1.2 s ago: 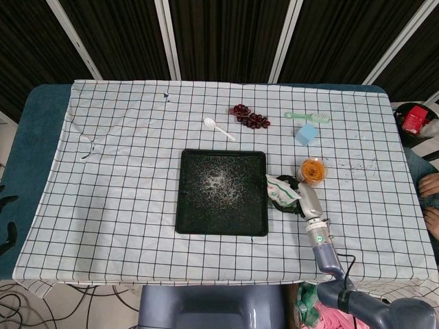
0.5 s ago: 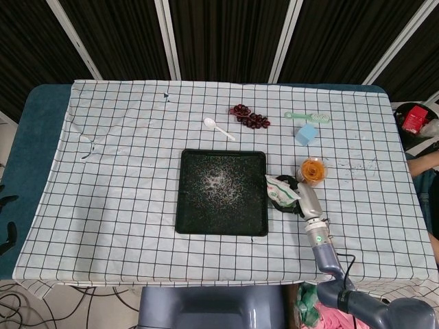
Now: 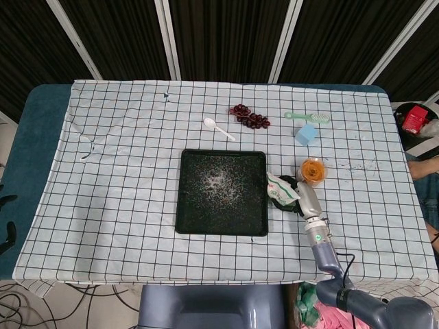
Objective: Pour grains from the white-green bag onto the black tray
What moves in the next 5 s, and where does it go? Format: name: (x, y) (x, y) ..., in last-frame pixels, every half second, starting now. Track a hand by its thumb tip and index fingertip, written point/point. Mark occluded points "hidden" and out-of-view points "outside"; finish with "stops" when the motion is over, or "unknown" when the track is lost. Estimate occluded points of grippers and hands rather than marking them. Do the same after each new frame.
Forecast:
white-green bag: (283, 191) (284, 189) (286, 188) (276, 194) (269, 194) (267, 188) (267, 186) (269, 186) (266, 187) (261, 188) (253, 186)
right robot hand: (273, 199)/(278, 178) (274, 197)/(279, 176) (279, 197)/(281, 175) (278, 203)/(273, 181) (273, 204)/(266, 182) (273, 197)/(265, 178) (274, 194)/(266, 176) (275, 193)/(267, 176) (273, 193)/(265, 177) (268, 194)/(261, 178) (260, 195)/(257, 176)

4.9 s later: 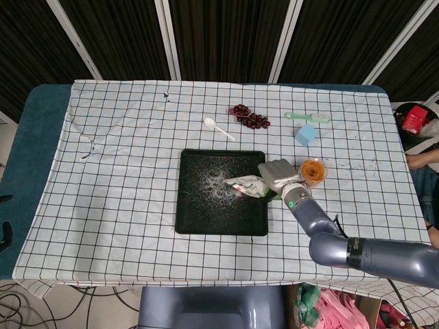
white-green bag: (254, 186) (254, 181) (266, 180) (285, 182) (294, 187) (293, 186) (288, 185) (283, 187) stops
right robot hand: (261, 196)/(257, 177) (256, 193)/(256, 172) (262, 191)/(267, 170) (278, 192)/(283, 169) (287, 195)/(292, 174) (285, 193)/(291, 174) (279, 193)/(287, 174) (274, 194)/(282, 172) (272, 197)/(282, 168) (274, 201)/(287, 167) (281, 207)/(293, 169)

